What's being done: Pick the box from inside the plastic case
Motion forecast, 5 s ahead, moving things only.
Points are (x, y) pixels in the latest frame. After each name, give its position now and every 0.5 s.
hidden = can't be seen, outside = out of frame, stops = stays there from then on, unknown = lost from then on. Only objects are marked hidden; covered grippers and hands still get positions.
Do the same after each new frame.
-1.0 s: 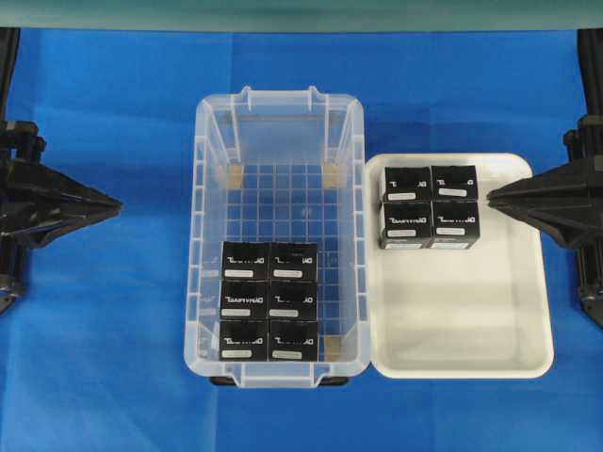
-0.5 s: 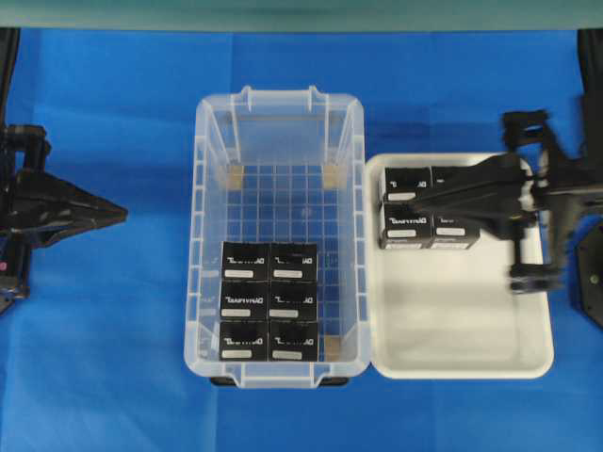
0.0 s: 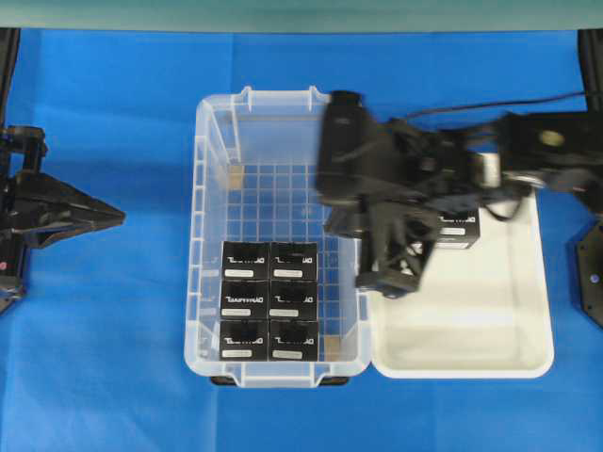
small black box: (293, 262) (293, 262) (293, 262) (293, 262) (294, 259) (295, 253) (296, 214) (299, 172) (342, 210) (386, 248) (414, 276)
robot's left gripper: (98, 214) (95, 212) (86, 209) stops
robot's right gripper: (341, 227) (302, 234) (294, 241) (294, 254) (291, 254) (295, 245) (290, 235) (306, 164) (458, 186) (454, 262) (418, 278)

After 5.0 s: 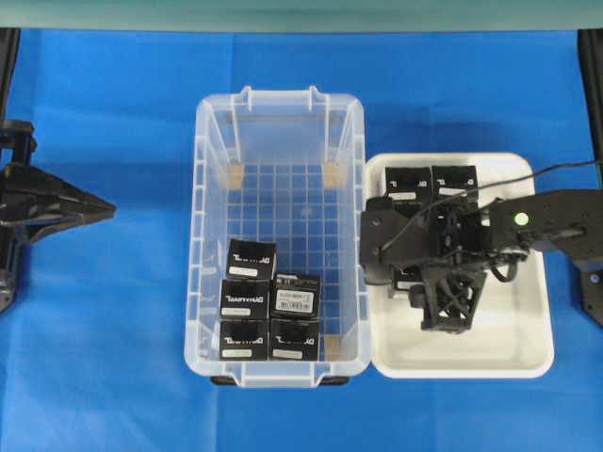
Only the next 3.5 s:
robot's right gripper: (417, 278) (408, 270) (408, 270) (403, 267) (425, 207) (530, 170) (581, 171) (593, 176)

